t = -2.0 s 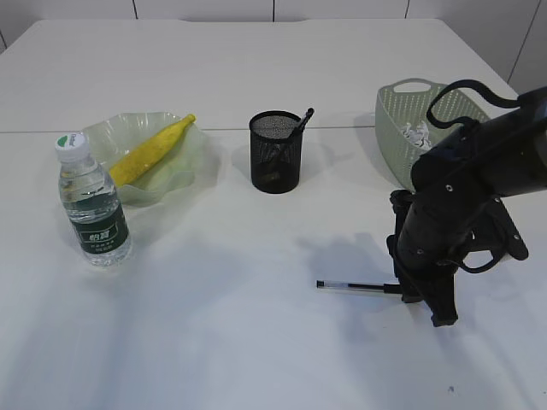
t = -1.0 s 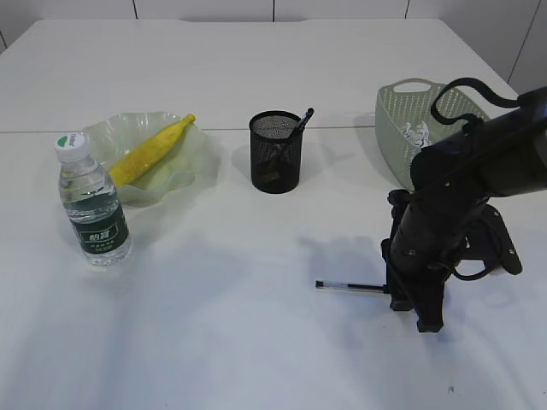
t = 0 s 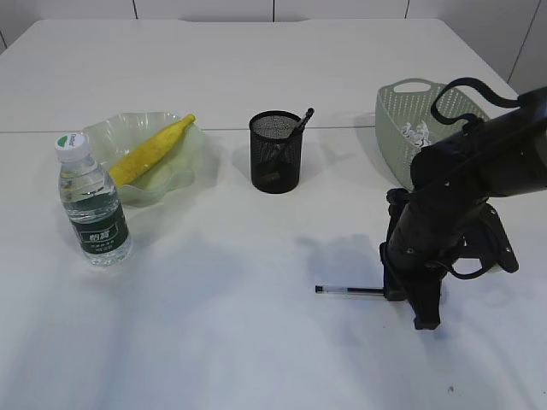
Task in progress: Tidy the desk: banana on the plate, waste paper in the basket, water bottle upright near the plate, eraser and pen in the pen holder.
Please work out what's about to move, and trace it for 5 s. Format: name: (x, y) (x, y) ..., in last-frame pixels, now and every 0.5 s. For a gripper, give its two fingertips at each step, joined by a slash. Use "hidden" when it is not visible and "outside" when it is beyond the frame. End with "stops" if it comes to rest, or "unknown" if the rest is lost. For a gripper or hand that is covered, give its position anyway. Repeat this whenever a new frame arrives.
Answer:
black and clear pen: (379, 291) (379, 291) (380, 292) (385, 293) (389, 294) (391, 290) (391, 281) (391, 272) (385, 246) (372, 193) (356, 128)
robot's right gripper: (392, 289)/(394, 296) (392, 289)/(394, 296) (392, 289)/(394, 296) (393, 290)/(394, 294) (398, 286)/(401, 289) (401, 283)/(405, 286) (402, 279)/(406, 281) (396, 262)/(400, 262) (384, 235)/(388, 235) (370, 188)/(373, 187) (353, 113)/(357, 112)

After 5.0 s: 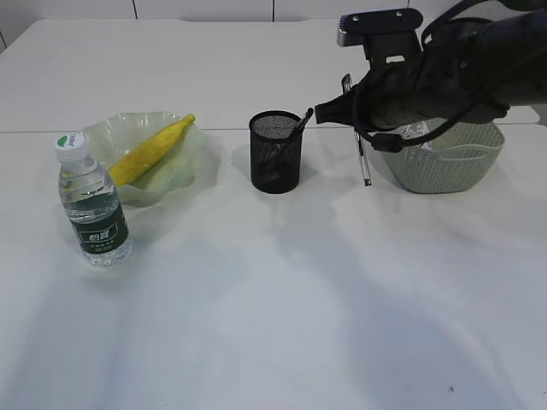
black and clear pen: (357, 130) (338, 108) (320, 64) (285, 56) (274, 47) (269, 37) (266, 42) (269, 49) (271, 60) (272, 76) (273, 87)
robot's right gripper: (354, 116)/(357, 115) (332, 94)/(335, 93) (313, 48)/(316, 46) (285, 52)/(287, 50) (271, 15)/(273, 14) (263, 18)/(266, 16) (270, 32)/(272, 31) (272, 45)/(274, 44) (276, 51)/(279, 50) (275, 73)/(278, 72) (276, 84)/(279, 83)

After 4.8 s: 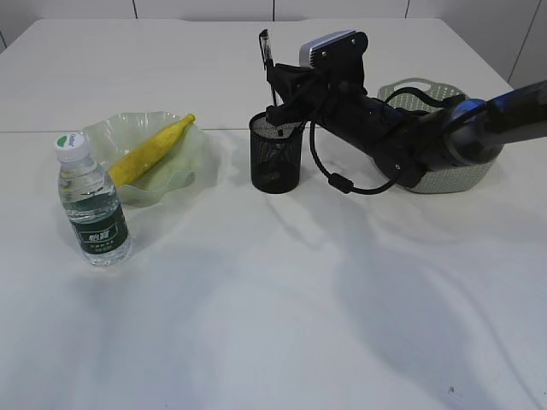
black and clear pen: (272, 83) (275, 92) (270, 86) (269, 97) (288, 142) stops
robot's right gripper: (276, 75)/(278, 74) (280, 83)/(282, 82) (274, 77)/(277, 76) (271, 79)/(276, 77) (270, 81)/(277, 78) (273, 69)/(281, 66) outside outside outside outside outside

